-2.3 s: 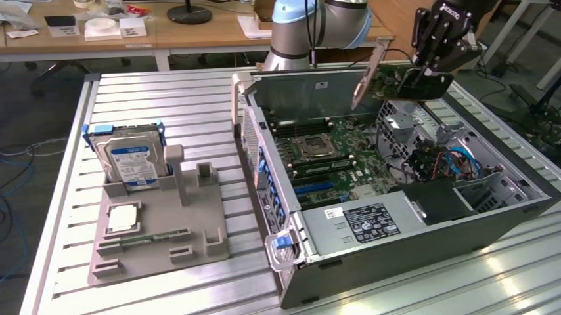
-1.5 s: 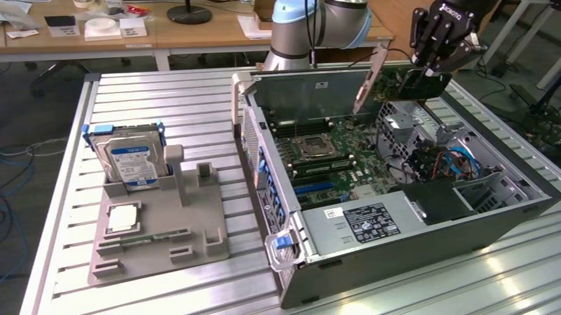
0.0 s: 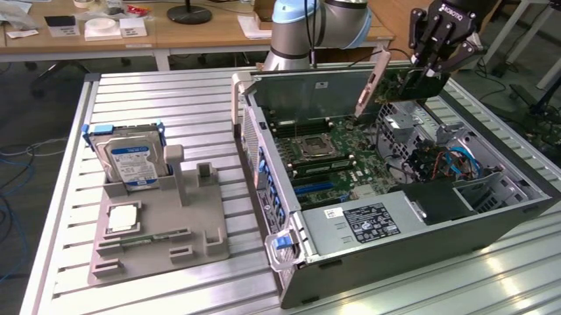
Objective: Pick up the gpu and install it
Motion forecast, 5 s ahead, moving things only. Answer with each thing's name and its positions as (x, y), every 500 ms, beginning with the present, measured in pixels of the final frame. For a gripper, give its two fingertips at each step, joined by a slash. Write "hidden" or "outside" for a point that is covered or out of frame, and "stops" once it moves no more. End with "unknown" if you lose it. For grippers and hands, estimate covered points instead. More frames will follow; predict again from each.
graphics card: (405, 83) (404, 84) (404, 85) (403, 86) (402, 86) (401, 87) (401, 87) (401, 87) (399, 88) (395, 90) (392, 93)
gripper: (412, 79)/(419, 85) (412, 80)/(419, 86) (411, 82)/(418, 88) (411, 82)/(417, 88) (409, 82)/(416, 88) (409, 82)/(415, 88) (409, 82)/(415, 88) (409, 82)/(415, 88) (404, 83)/(410, 89) (400, 85)/(406, 91) (396, 89)/(402, 95)

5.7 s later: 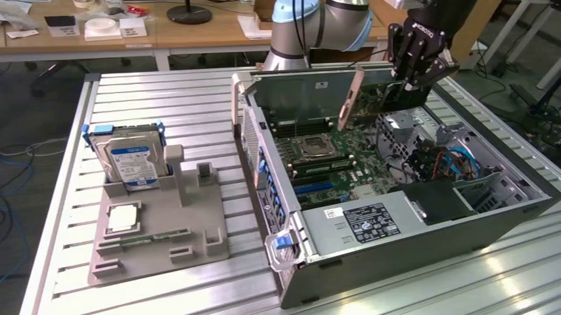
graphics card: (387, 96) (385, 97) (385, 98) (384, 98) (381, 100) (377, 102) (373, 105) (371, 108) (369, 111) (366, 114) (366, 115)
gripper: (394, 92)/(399, 98) (392, 93)/(398, 99) (392, 93)/(398, 99) (392, 94)/(397, 100) (391, 94)/(397, 100) (387, 95)/(392, 102) (381, 101)/(386, 107) (381, 104)/(386, 110) (378, 108)/(383, 114) (375, 111)/(380, 117) (374, 112)/(379, 118)

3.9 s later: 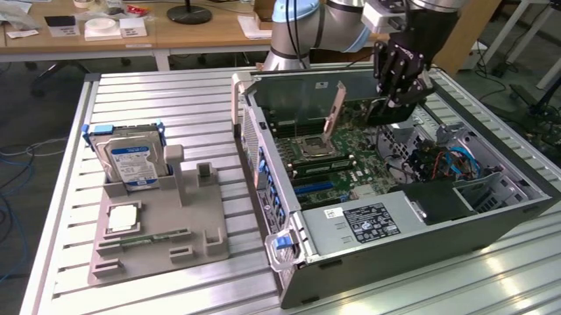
graphics card: (369, 110) (367, 113) (366, 115) (365, 115) (363, 115) (361, 116) (361, 118) (361, 120) (360, 121) stops
gripper: (379, 107)/(384, 113) (376, 110)/(380, 117) (374, 112)/(379, 118) (374, 112)/(379, 118) (371, 112)/(376, 119) (370, 113)/(374, 119) (370, 115)/(375, 121) (370, 117)/(374, 124) (369, 118)/(374, 124) (368, 121)/(372, 127) (367, 123)/(371, 130)

